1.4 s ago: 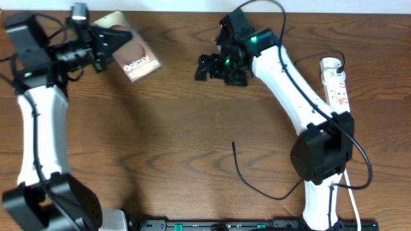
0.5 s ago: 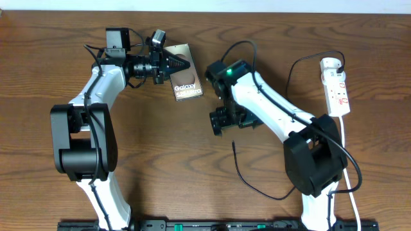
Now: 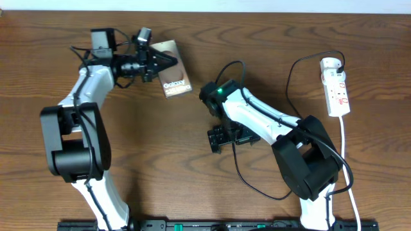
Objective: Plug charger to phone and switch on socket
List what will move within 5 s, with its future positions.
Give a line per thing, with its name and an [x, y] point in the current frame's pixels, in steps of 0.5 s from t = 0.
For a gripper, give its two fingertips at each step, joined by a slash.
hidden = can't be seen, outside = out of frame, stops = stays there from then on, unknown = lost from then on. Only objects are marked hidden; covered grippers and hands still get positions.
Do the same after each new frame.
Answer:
Galaxy smartphone: [171, 69] [167, 68] [163, 67] [159, 66] [159, 66] [159, 66] [159, 66] [157, 66] [155, 62] [153, 46] [162, 39]
black charging cable: [290, 132] [290, 132] [290, 132] [290, 132] [289, 132] [289, 132] [289, 132] [280, 122] [272, 111] [267, 108] [259, 104]
robot's left gripper: [177, 61]/[177, 61] [168, 60]/[168, 59] [166, 59]/[166, 59] [164, 59]/[164, 58] [164, 59]/[164, 58] [164, 59]/[164, 58] [164, 59]/[164, 59] [163, 59]/[163, 58] [160, 56]/[160, 55] [157, 34]/[157, 34] [169, 31]/[169, 31]
robot's right gripper: [221, 152]/[250, 145] [215, 152]/[241, 146] [218, 155]/[238, 152] [220, 153]/[234, 151] [222, 153]/[233, 153] [227, 154]/[230, 154] [229, 154]/[229, 154] [218, 137]/[218, 137] [211, 101]/[211, 101] [198, 97]/[198, 97] [183, 93]/[183, 93]

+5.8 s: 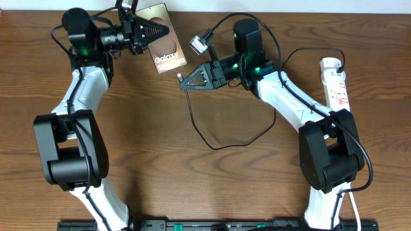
Galaxy smartphone: [162, 39] [168, 40] stops
robot's left gripper: [169, 31]/[169, 31] [177, 33]/[177, 33] [177, 33]/[177, 33] [177, 33]/[177, 32] [177, 32]/[177, 31] [177, 32]/[177, 31] [178, 32]/[178, 32] [178, 32]/[178, 31] [178, 31]/[178, 30] [178, 29]/[177, 28] [177, 27]/[177, 27]
robot's right gripper: [181, 86]/[181, 86] [183, 84]/[183, 84] [183, 84]/[183, 84] [182, 83]/[182, 83] [182, 82]/[182, 82] [182, 82]/[182, 82] [182, 82]/[182, 82] [182, 81]/[182, 81] [184, 79]/[184, 79] [184, 77]/[184, 77] [184, 74]/[184, 74]

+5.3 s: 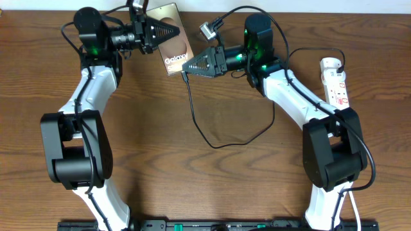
Galaxy smartphone: [171, 39] [162, 42] [137, 50] [149, 89] [149, 89] [149, 93] [150, 101] [149, 104] [149, 107] [150, 109] [150, 110]
black charging cable: [257, 100] [254, 100] [247, 99] [256, 114] [257, 114] [258, 114] [258, 115] stops
robot's left gripper: [180, 32]/[180, 32] [173, 31]/[173, 31] [143, 45]/[143, 44] [153, 82]/[153, 82] [152, 82]/[152, 82] [148, 84]/[148, 83] [146, 99]/[146, 98] [145, 102]/[145, 101] [144, 104]/[146, 98] [145, 111]/[148, 98] [143, 117]/[147, 103]
robot's right gripper: [184, 67]/[185, 69] [184, 64]/[186, 69] [189, 62]/[190, 66] [189, 64]/[191, 69] [190, 73]/[200, 82] [200, 82]/[217, 92] [212, 90]/[233, 98] [215, 86]/[238, 92] [217, 87]/[240, 93] stops

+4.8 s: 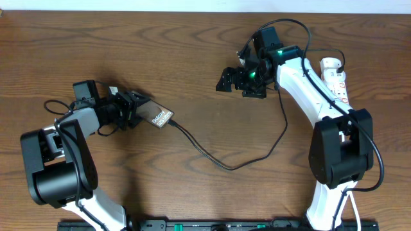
robot's left gripper: [145, 114]/[149, 100] [137, 121]/[142, 106] [126, 129]/[134, 114] [125, 106]/[135, 87] stops
robot's right gripper: [218, 88]/[242, 94] [218, 88]/[242, 94] [218, 89]/[242, 94] [228, 92]/[255, 97] [290, 54]/[327, 61] [365, 48]/[395, 67] [337, 72]/[359, 83] [340, 71]/[367, 80] [332, 74]/[357, 82] [325, 74]/[349, 80] [322, 74]/[346, 81]

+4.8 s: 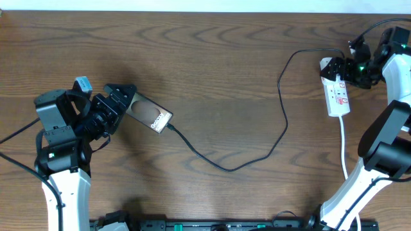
robot's right gripper: [322, 73]/[346, 80] [324, 73]/[349, 80] [322, 74]/[346, 83] [319, 73]/[344, 81] [319, 73]/[344, 81] [318, 75]/[342, 84] [316, 73]/[340, 82] [316, 74]/[341, 83] [316, 74]/[341, 83] [314, 77]/[340, 87] [315, 78]/[341, 87]

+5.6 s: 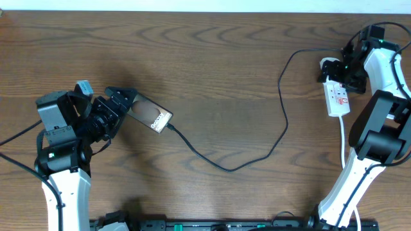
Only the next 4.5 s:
robot's right gripper: [319, 80]/[346, 89] [316, 77]/[342, 86] [316, 74]/[341, 83] stops

